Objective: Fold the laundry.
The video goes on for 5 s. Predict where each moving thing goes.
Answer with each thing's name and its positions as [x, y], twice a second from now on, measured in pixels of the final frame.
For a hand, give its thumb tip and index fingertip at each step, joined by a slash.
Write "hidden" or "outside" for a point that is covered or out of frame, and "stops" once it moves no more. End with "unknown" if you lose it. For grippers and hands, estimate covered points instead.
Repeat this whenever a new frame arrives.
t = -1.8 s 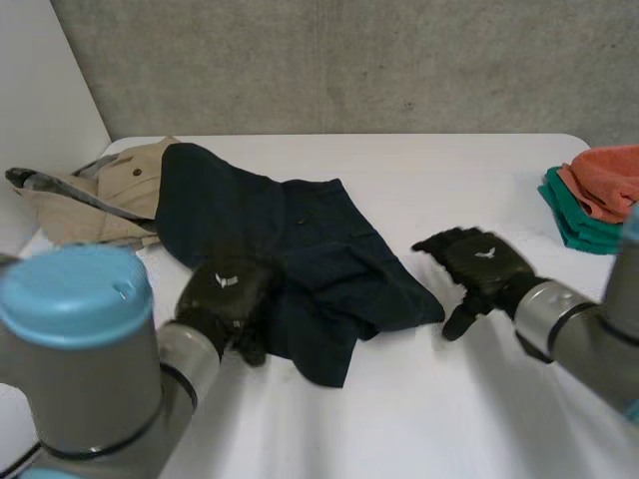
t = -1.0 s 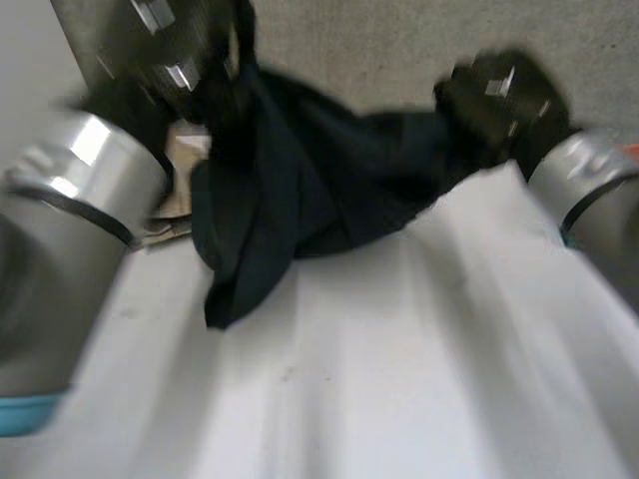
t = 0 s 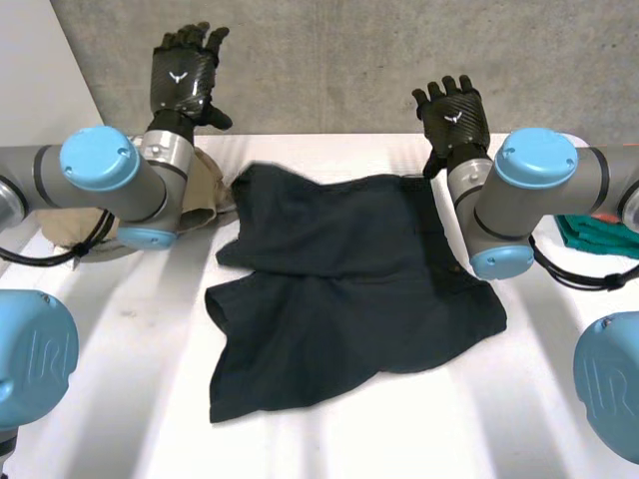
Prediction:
dark navy shorts: [344, 284] [344, 284] [343, 281] [344, 268] [356, 329] [353, 286] [354, 274] [373, 278] [375, 287] [373, 296] [369, 302]
left robot hand: [228, 125]/[225, 31] [237, 301]/[254, 208] [244, 424]/[274, 337] [231, 369]/[255, 308] [231, 387]/[261, 342] [244, 248]/[260, 217] [248, 223]/[270, 144] [255, 254]/[281, 161] [289, 268]/[314, 175] [329, 277]/[354, 184] [356, 274]/[388, 177]
right robot hand: [428, 175]/[417, 94] [468, 286]/[438, 211] [495, 368]/[452, 296] [488, 337]/[454, 287] [539, 376]/[491, 325] [483, 261]/[455, 227] [480, 255]/[455, 212] [504, 284]/[485, 246] [482, 285]/[461, 234] [448, 280]/[422, 208] [424, 299]/[390, 214]

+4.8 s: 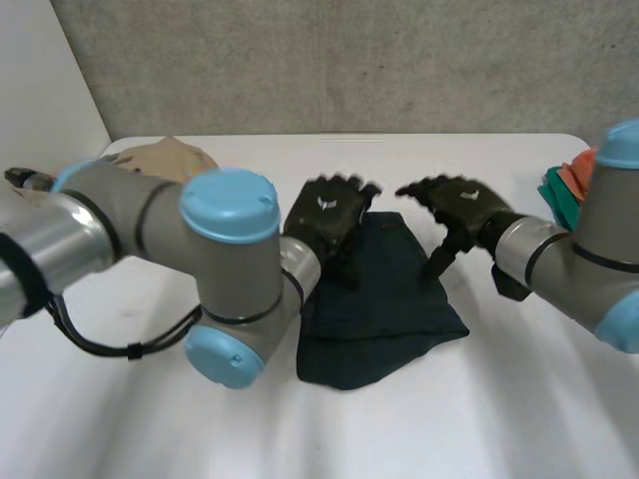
dark navy shorts: [371, 301] [365, 303] [361, 298] [401, 234] [556, 96] [599, 146] [597, 166] stops
tan shorts: [130, 194] [130, 194] [130, 194] [130, 194] [130, 194] [130, 194] [130, 194] [130, 194] [133, 189] [220, 220] [361, 274]
left robot hand: [353, 282]/[377, 190] [360, 260]/[404, 159] [363, 242]/[424, 135] [356, 229]/[422, 122] [366, 188]/[436, 61] [374, 207]/[444, 83] [391, 214]/[468, 82] [245, 178]/[293, 66] [145, 183]/[160, 123] [243, 221]/[261, 160] [402, 254]/[437, 153]
right robot hand: [427, 276]/[398, 193] [419, 332]/[378, 247] [411, 361]/[365, 283] [437, 261]/[411, 215] [569, 108]/[544, 55] outside outside [487, 211]/[452, 116] [487, 273]/[446, 187] [506, 299]/[471, 214] [539, 272]/[520, 179]

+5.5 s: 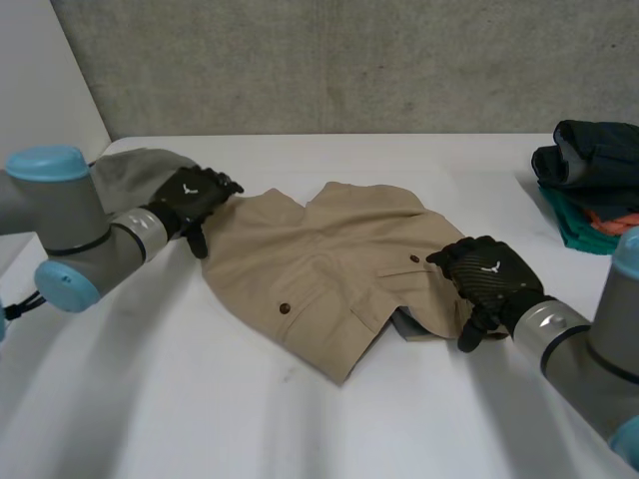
tan shorts: [349, 267] [355, 271] [358, 273] [364, 271] [384, 254] [371, 257] [371, 255] [374, 242] [351, 257] [351, 273] [364, 120]
left robot hand: [201, 253]/[240, 190] [214, 208]/[228, 182] [216, 204]/[230, 177] [225, 222]/[238, 192] [263, 323]/[268, 281] [229, 309]/[240, 262] [229, 335]/[246, 286] [249, 278]/[263, 249] [244, 202]/[258, 168] [247, 247]/[260, 212] outside
right robot hand: [465, 345]/[430, 258] [493, 224]/[472, 173] [508, 253]/[485, 211] [515, 261]/[493, 219] [493, 181]/[479, 109] [500, 332]/[475, 269] [461, 330]/[437, 269] [474, 260]/[455, 220] [479, 256]/[469, 218] [470, 311]/[448, 278] [584, 32]/[571, 5]

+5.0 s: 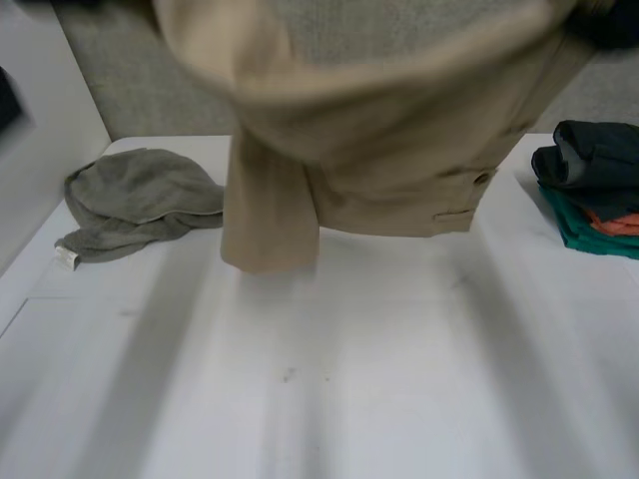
tan shorts: [364, 120] [354, 244] [357, 271] [355, 271] [345, 271] [333, 263] [331, 243] [343, 247] [361, 218] [351, 143] [339, 267]
left robot hand: outside [182, 62]/[188, 30] [225, 156]/[231, 68] [265, 292]/[285, 228] [214, 332]/[232, 268] [169, 320]/[188, 233] [171, 273]/[193, 209] [187, 228]/[208, 185] [205, 178]/[219, 141] [198, 175]/[213, 131] [208, 363]/[245, 303]
right robot hand: [584, 32]/[571, 5] [529, 52]/[517, 18] [460, 152]/[452, 63] [461, 298]/[430, 221] [460, 349]/[429, 284] [473, 325]/[443, 269] [499, 252]/[468, 206] [509, 210]/[482, 174] [495, 179]/[476, 145] [482, 151]/[464, 111] [479, 328]/[446, 289]

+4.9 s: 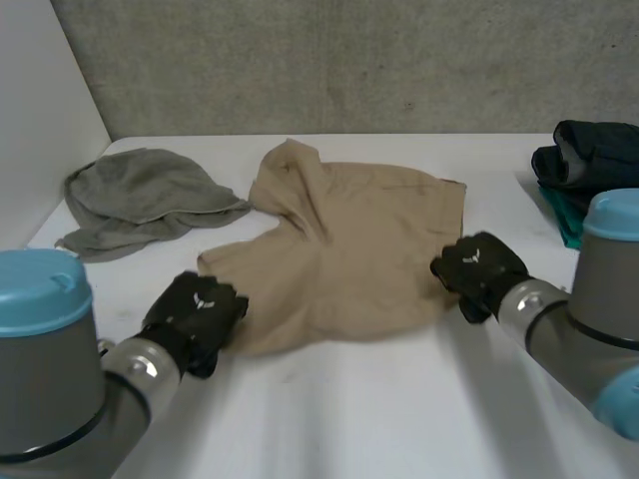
tan shorts: [339, 253] [337, 319] [335, 317] [332, 314] [329, 309] [337, 299] [344, 339] [340, 313] [335, 287] [379, 289] [334, 304]
left robot hand: [207, 370]/[240, 317] [214, 334]/[267, 244] [223, 286]/[254, 231] [217, 260]/[236, 215] [188, 269]/[209, 195] [217, 432]/[237, 389] [224, 396]/[260, 354] [230, 340]/[261, 278] [236, 284]/[262, 201] [231, 268]/[257, 177] [231, 257]/[247, 155]
right robot hand: [471, 315]/[440, 276] [511, 381]/[466, 337] [506, 366]/[463, 320] [499, 351]/[461, 304] [490, 334]/[460, 291] [493, 324]/[468, 280] [525, 384]/[479, 339] [503, 364]/[463, 311] [480, 343]/[447, 282] [552, 281]/[527, 239] [260, 259]/[246, 282]

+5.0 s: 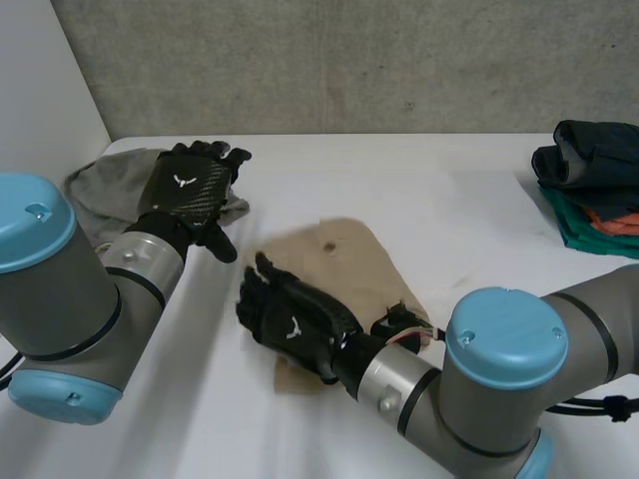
tan shorts: [334, 304] [339, 311] [332, 315] [332, 315] [462, 209] [593, 103] [616, 119] [614, 148] stops
gray towel: [148, 205] [148, 205] [148, 205] [148, 205] [148, 205] [148, 205] [148, 205] [148, 205] [148, 205] [152, 201] [160, 194]
left robot hand: [231, 257]/[247, 155] [315, 318]/[334, 226] [281, 328]/[305, 235] [338, 256]/[401, 160] [337, 221]/[401, 109] [336, 185]/[401, 58] [347, 193]/[416, 65] [335, 171]/[390, 47] [234, 160]/[263, 61] [131, 203]/[152, 151] [138, 170]/[148, 145]
right robot hand: [260, 259]/[246, 282] [404, 294]/[373, 211] [423, 293]/[381, 213] [371, 374]/[316, 290] outside outside outside outside outside [484, 297]/[441, 211] [481, 317]/[440, 233]

